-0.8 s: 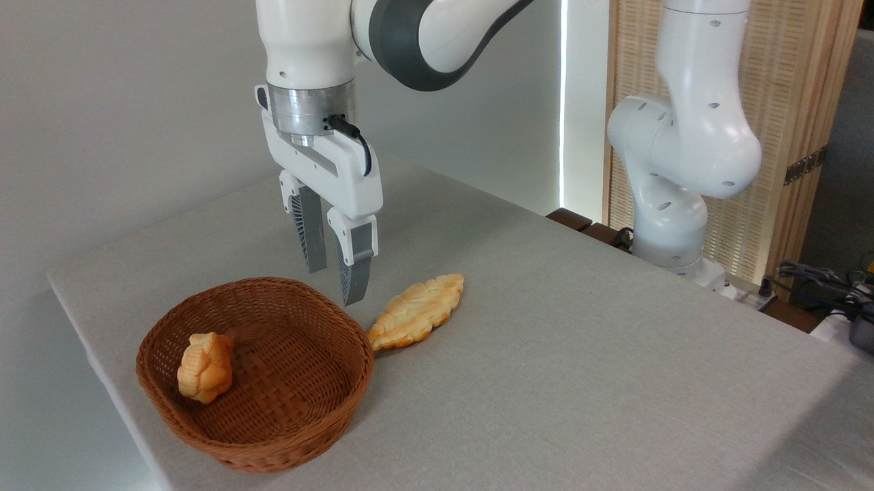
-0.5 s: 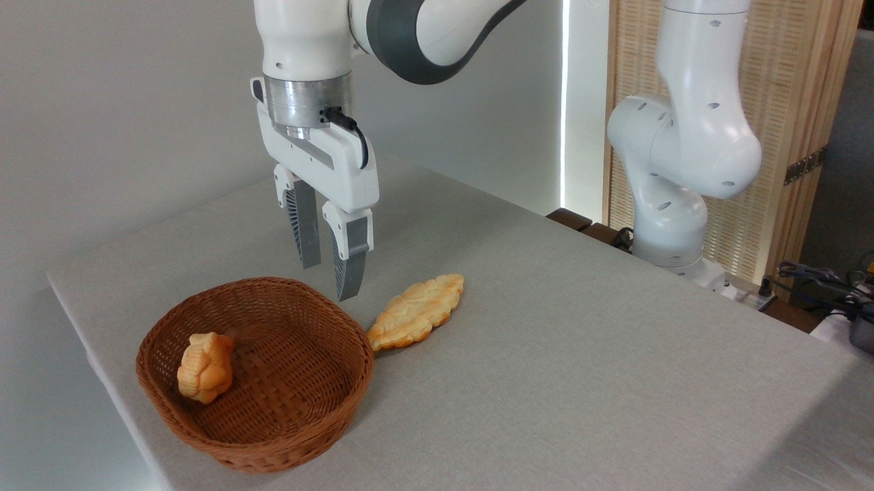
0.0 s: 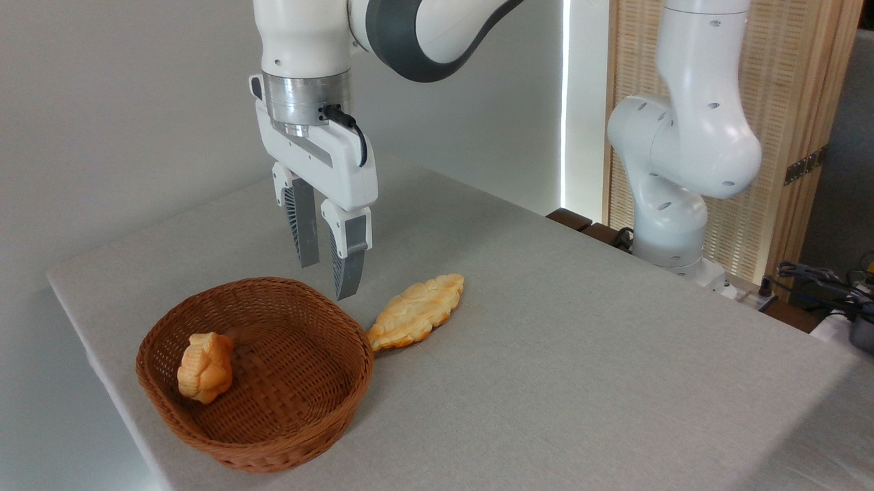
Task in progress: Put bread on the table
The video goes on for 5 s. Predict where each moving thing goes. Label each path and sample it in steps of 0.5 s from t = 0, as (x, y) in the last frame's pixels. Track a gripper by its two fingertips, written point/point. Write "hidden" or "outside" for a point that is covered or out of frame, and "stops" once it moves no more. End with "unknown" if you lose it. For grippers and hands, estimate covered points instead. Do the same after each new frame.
robot gripper: (309, 265)/(343, 297) (309, 265)/(343, 297) (309, 265)/(343, 297) (304, 269)/(339, 301) (283, 277)/(324, 309) (213, 296)/(273, 325) (188, 319)/(250, 346) (162, 342)/(228, 367) (168, 348)/(225, 366) (175, 348)/(214, 361) (176, 341)/(203, 351)

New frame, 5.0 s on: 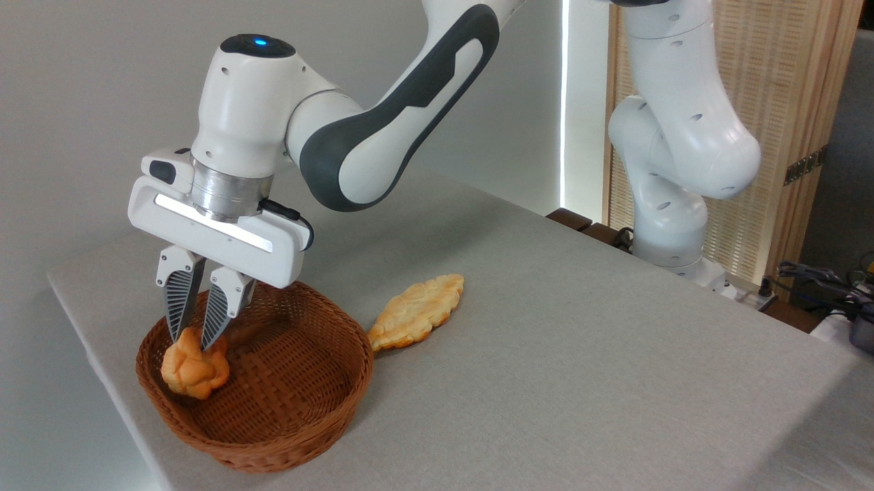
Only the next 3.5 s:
round orange bread roll: (195, 364) (200, 349) (223, 332) (275, 314) (327, 295) (354, 284) (343, 285) (332, 286)
robot gripper: (176, 341)/(203, 351) (180, 326)/(206, 335) (206, 307)/(230, 317) (268, 285)/(287, 294) (329, 263)/(344, 270) (363, 251)/(378, 261) (354, 254)/(378, 271) (345, 257)/(377, 282)

